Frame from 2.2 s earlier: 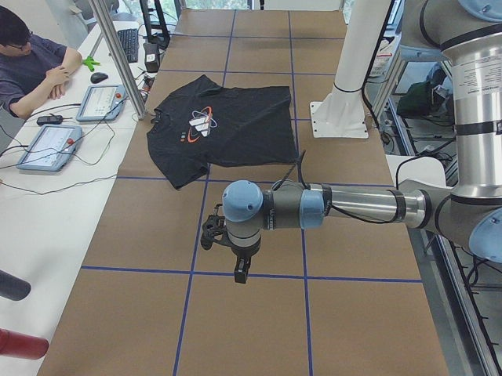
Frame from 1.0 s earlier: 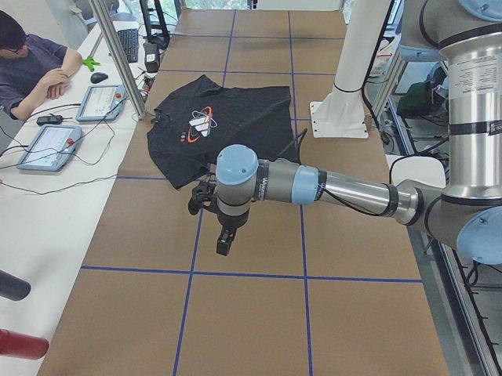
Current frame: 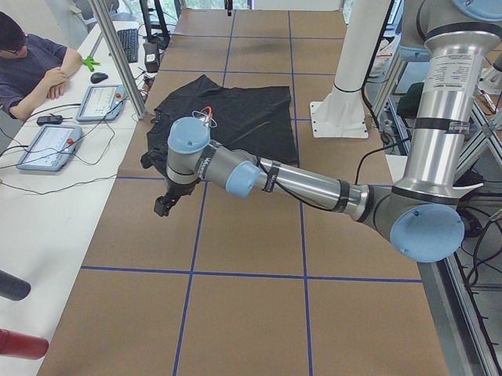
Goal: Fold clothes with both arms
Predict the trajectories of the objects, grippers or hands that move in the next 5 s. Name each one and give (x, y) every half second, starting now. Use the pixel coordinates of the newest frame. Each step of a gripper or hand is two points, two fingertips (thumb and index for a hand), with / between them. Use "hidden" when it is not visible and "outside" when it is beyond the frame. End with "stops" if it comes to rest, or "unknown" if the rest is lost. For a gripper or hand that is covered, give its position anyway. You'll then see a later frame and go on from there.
human hand on the left: (61, 70)/(68, 77) (61, 70)/(68, 77) (61, 70)/(68, 77) (61, 70)/(68, 77) (61, 70)/(68, 77) (61, 70)/(68, 77) (61, 70)/(68, 77) (61, 70)/(68, 77) (61, 70)/(68, 77) (49, 59)/(56, 62) (33, 45)/(39, 41)
robot's left gripper: (166, 214)/(188, 195) (158, 200)/(177, 182) (156, 196)/(174, 178) stops
robot's right gripper: (230, 15)/(227, 8) (217, 26)/(216, 19) (205, 47)/(205, 41) (200, 64)/(202, 58) (202, 74)/(204, 68) (203, 77)/(204, 72) (203, 77)/(204, 75) (202, 75)/(203, 75) (195, 75)/(195, 75) (189, 79)/(190, 79) (189, 88)/(189, 88)

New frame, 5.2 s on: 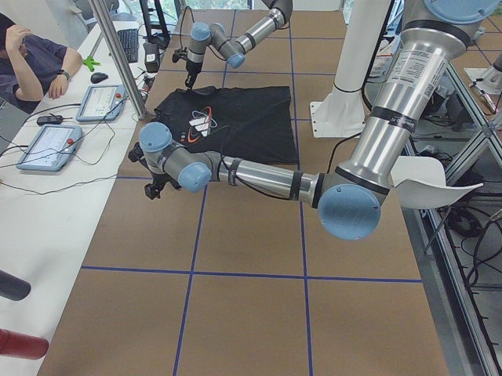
human hand on the left: (24, 38)/(31, 31) (20, 39)/(23, 32) (16, 41)/(15, 34) (13, 42)/(10, 35) (12, 40)/(6, 34) stops
robot's left gripper: (159, 196)/(176, 179) (159, 196)/(176, 179) (158, 195)/(176, 178) (160, 189)/(178, 172) (162, 181)/(175, 164) (157, 185)/(168, 168) (165, 185)/(174, 170) (168, 188)/(175, 177) (170, 190)/(176, 180) (173, 186)/(174, 184) (174, 178)/(174, 178)
robot's right gripper: (189, 93)/(189, 93) (189, 97)/(189, 97) (190, 102)/(192, 99) (187, 99)/(192, 89) (195, 82)/(197, 72) (207, 61)/(207, 52) (211, 52)/(210, 44) stops

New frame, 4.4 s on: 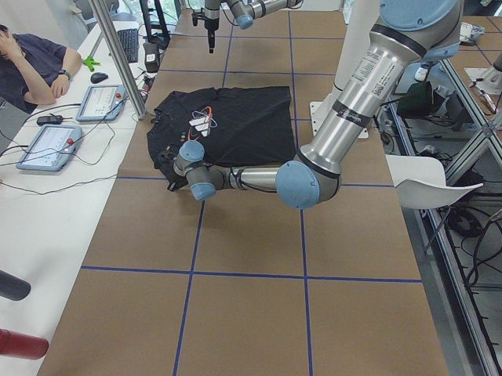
robot's left gripper: (172, 187)/(174, 184) (173, 180)/(173, 180) (173, 158)/(173, 158) (182, 133)/(182, 133) (185, 126)/(185, 126) (185, 125)/(185, 118) (197, 132)/(200, 116) (221, 145)/(224, 127) (261, 151)/(263, 133) (289, 158)/(288, 141) (294, 165)/(292, 149)
robot's right gripper: (211, 52)/(210, 44) (211, 52)/(210, 44) (211, 52)/(210, 44) (211, 53)/(210, 44) (211, 53)/(210, 44) (211, 53)/(210, 45) (216, 54)/(217, 45) (241, 55)/(242, 48) (264, 60)/(265, 52) (277, 63)/(278, 56) (278, 63)/(278, 56)

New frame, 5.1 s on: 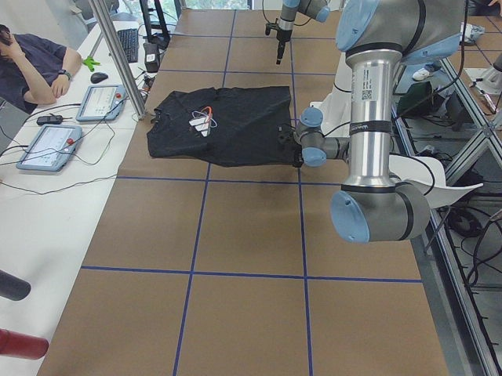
robot's left gripper: (294, 165)/(292, 150) (294, 163)/(293, 154) (294, 160)/(294, 156) (294, 159)/(294, 158) (294, 157)/(294, 156) (293, 155)/(293, 155) stops
robot's right gripper: (278, 63)/(278, 56) (278, 63)/(278, 56) (278, 63)/(279, 56) (278, 64)/(279, 56) (279, 65)/(280, 58) (281, 74)/(282, 67) (284, 79)/(284, 71) (286, 87)/(286, 79) (288, 88)/(288, 83) stops

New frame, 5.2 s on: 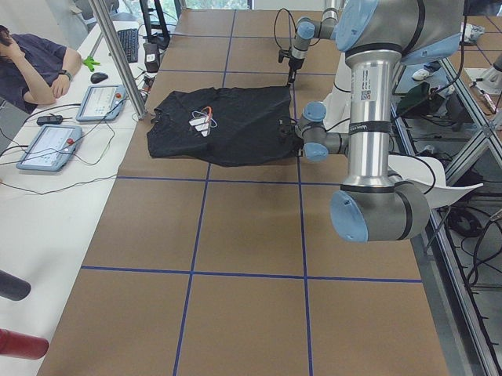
black printed T-shirt: (224, 126) (236, 124) (248, 121) (260, 118) (256, 119) (251, 119) (246, 120) (240, 120) (235, 121) stops
robot's left gripper: (292, 151)/(292, 151) (295, 146)/(295, 146) (315, 137)/(315, 137) (335, 125)/(335, 125) (328, 116)/(328, 115) (313, 115)/(313, 114) (287, 110)/(287, 109) (256, 113)/(256, 113) (236, 121)/(236, 121) (224, 129)/(224, 129) (210, 139)/(210, 138)
robot's right gripper: (288, 86)/(288, 86) (291, 82)/(291, 82) (309, 69)/(309, 69) (321, 60)/(321, 60) (312, 50)/(312, 50) (301, 47)/(301, 46) (285, 52)/(285, 52) (272, 49)/(272, 49) (253, 52)/(253, 52) (235, 58)/(235, 58) (223, 65)/(223, 65)

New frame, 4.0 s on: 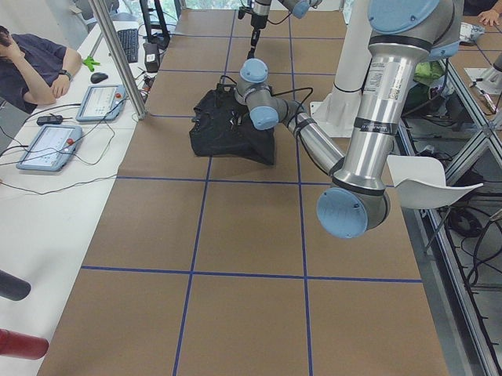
robot's left gripper: (235, 121)/(235, 121) (223, 129)/(223, 129) (209, 139)/(209, 138) (201, 146)/(201, 146) (199, 151)/(199, 151) (196, 156)/(196, 155) (190, 158)/(193, 150) (197, 160)/(204, 144) (225, 163)/(231, 146) (255, 165)/(258, 147) (258, 165)/(260, 151)
robot's right gripper: (253, 52)/(253, 52) (235, 58)/(235, 58) (223, 65)/(223, 65) (215, 70)/(215, 69) (211, 74)/(211, 73) (211, 74)/(211, 74) (208, 74)/(210, 69) (209, 73)/(211, 64) (217, 68)/(218, 60) stops

